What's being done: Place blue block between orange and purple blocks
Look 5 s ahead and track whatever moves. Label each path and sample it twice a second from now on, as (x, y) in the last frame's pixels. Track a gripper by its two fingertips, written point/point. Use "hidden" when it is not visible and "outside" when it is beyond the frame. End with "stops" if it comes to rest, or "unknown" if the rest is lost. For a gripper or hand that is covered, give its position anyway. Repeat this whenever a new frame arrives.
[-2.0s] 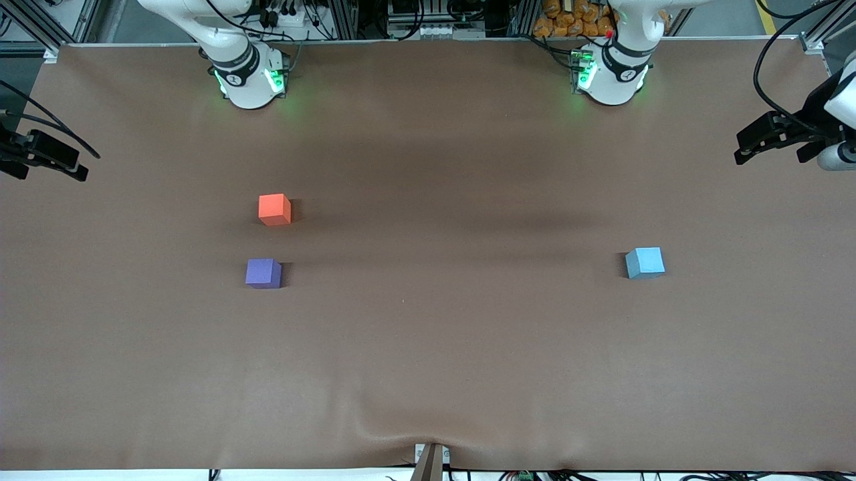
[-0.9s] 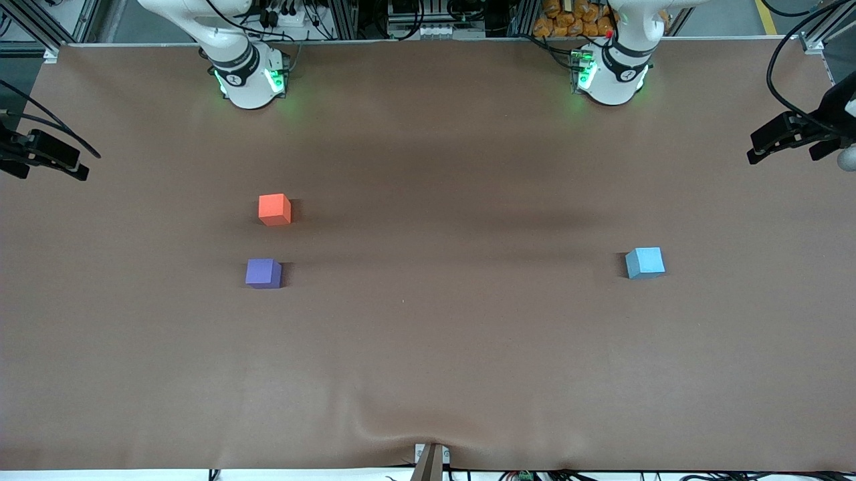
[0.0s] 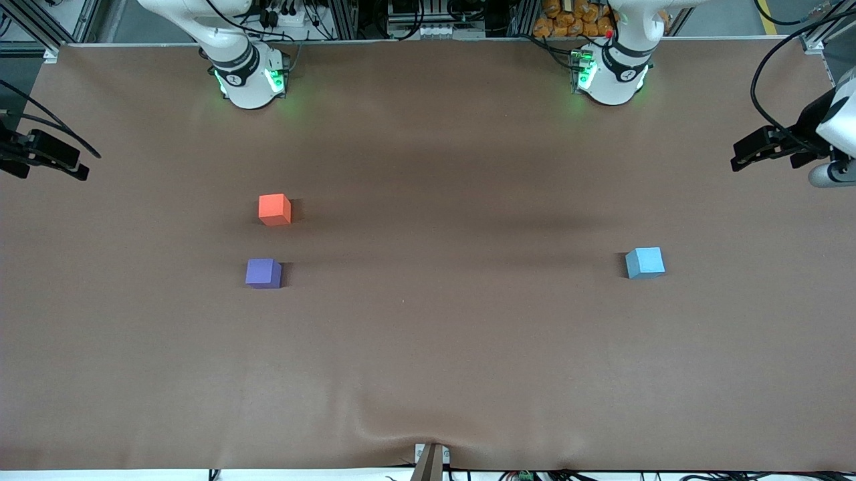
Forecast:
robot's left gripper: (735, 167)/(789, 163) (721, 183)/(771, 180) (692, 209)/(738, 206) (670, 235)/(711, 232) (660, 251)/(698, 248) (644, 256)/(681, 254) (639, 258)/(673, 256) (635, 259)/(669, 257) (632, 260)/(666, 257) (631, 259)/(660, 257) (632, 259)/(654, 258)

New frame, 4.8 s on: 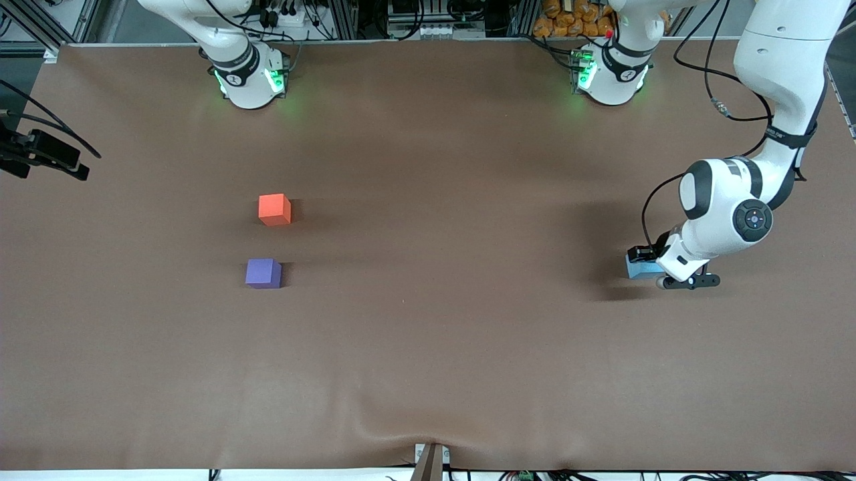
light blue block: (645, 263) (638, 267) (578, 266) (514, 261) (445, 248) (396, 240) stops
robot's left gripper: (632, 259)/(654, 257) (626, 262)/(647, 261) (580, 262)/(603, 265) (491, 251)/(515, 251) (408, 235)/(430, 230) (382, 233)/(408, 222) (387, 241)/(420, 225) (518, 252)/(558, 232) (676, 232)/(721, 218) (719, 195)/(768, 188) (699, 193)/(750, 189)
robot's right gripper: (30, 173)/(85, 175) (30, 173)/(85, 175) (30, 173)/(86, 175) (31, 173)/(86, 175) (44, 179)/(98, 180) (76, 196)/(127, 196) (126, 213)/(176, 208) (187, 239)/(232, 230) (267, 245)/(310, 237) (333, 245)/(372, 241) (366, 241)/(403, 239)

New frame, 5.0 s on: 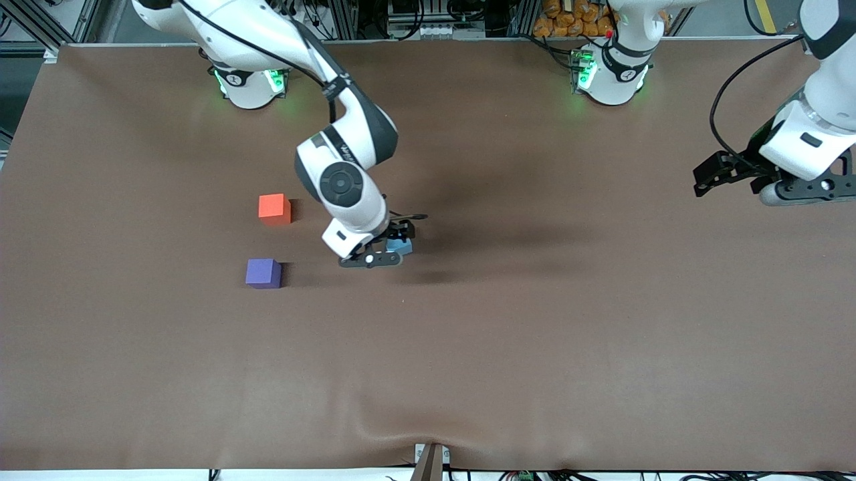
light blue block: (396, 240) (396, 240) (396, 240) (376, 243) (339, 249) (303, 254) (282, 252) (277, 244) (272, 236) stops
robot's right gripper: (366, 241)/(402, 239) (381, 234)/(416, 233) (379, 240)/(413, 237) (387, 242)/(408, 240) (366, 249)/(388, 251) (301, 251)/(323, 256) (253, 248)/(275, 253) (254, 231)/(274, 234) (257, 226)/(276, 229) (259, 230)/(278, 233) (258, 237)/(277, 239)

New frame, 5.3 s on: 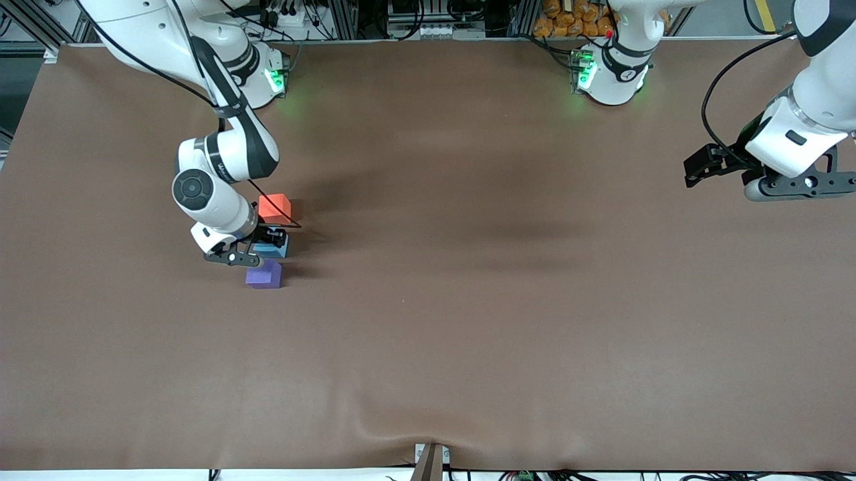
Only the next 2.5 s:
robot's right gripper: (259, 242)/(278, 244) (259, 243)/(279, 246) (245, 241)/(279, 244) (214, 232)/(253, 236) (138, 228)/(182, 230) (69, 167)/(122, 168)

